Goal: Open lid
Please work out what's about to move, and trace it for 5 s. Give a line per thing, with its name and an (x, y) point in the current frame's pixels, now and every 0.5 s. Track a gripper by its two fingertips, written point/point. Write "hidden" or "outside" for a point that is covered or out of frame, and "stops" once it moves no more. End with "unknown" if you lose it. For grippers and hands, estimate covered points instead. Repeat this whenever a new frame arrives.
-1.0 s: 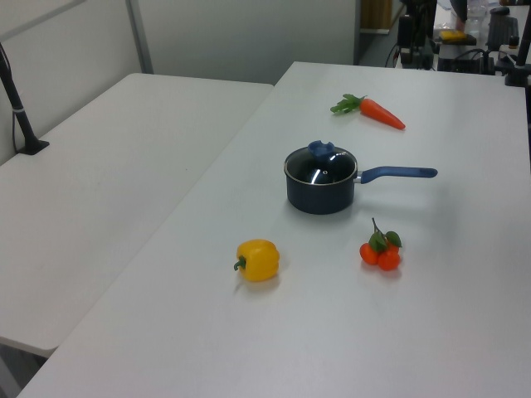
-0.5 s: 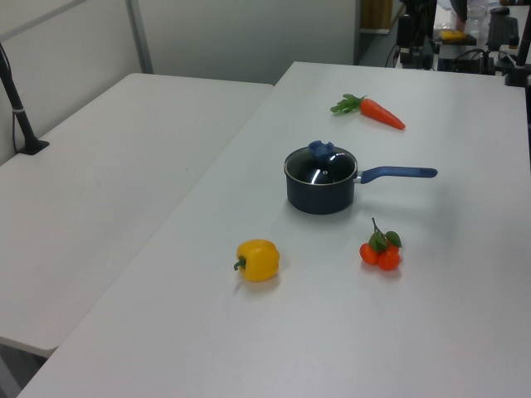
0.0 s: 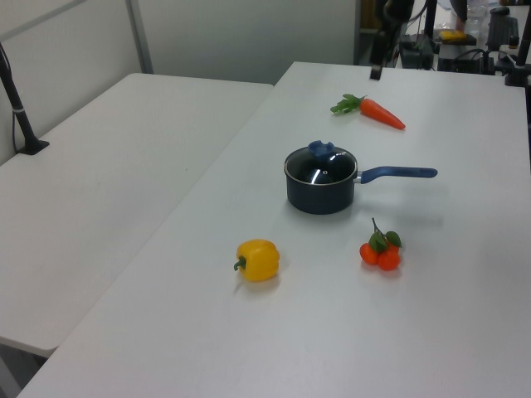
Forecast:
glass lid with blue knob: (321, 164) (321, 164) (321, 164) (321, 164) (321, 164) (322, 160) (324, 143) (359, 120) (380, 135) (382, 154) (381, 160)
gripper: (385, 63)/(374, 80) (348, 111)/(340, 130) (331, 136)/(322, 155) (330, 139)/(321, 157) (326, 143)/(319, 158) (325, 145)/(319, 157) (328, 124)/(322, 135) (363, 99)/(355, 109) (387, 117)/(378, 127) (385, 140)/(378, 150) (386, 140)/(378, 152)

